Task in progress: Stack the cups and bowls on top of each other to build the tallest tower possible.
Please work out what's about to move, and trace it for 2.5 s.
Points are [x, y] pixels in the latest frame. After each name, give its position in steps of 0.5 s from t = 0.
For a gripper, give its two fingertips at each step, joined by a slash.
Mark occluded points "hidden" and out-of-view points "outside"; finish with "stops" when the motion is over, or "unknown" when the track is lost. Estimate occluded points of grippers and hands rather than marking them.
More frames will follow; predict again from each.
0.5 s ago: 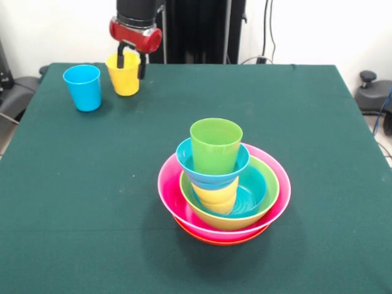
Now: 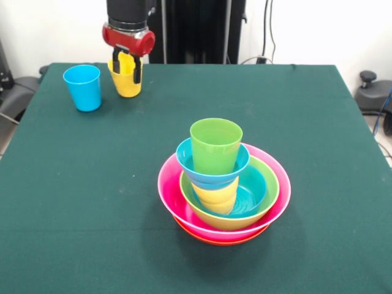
yellow cup: [126, 75] [119, 79] [128, 93] [123, 101] [113, 113] [106, 119]
gripper: [137, 84]/[122, 78] [149, 89]/[138, 86] [149, 88]/[149, 88] [159, 80]/[159, 80] [148, 76]/[147, 75] [114, 72]/[100, 68]

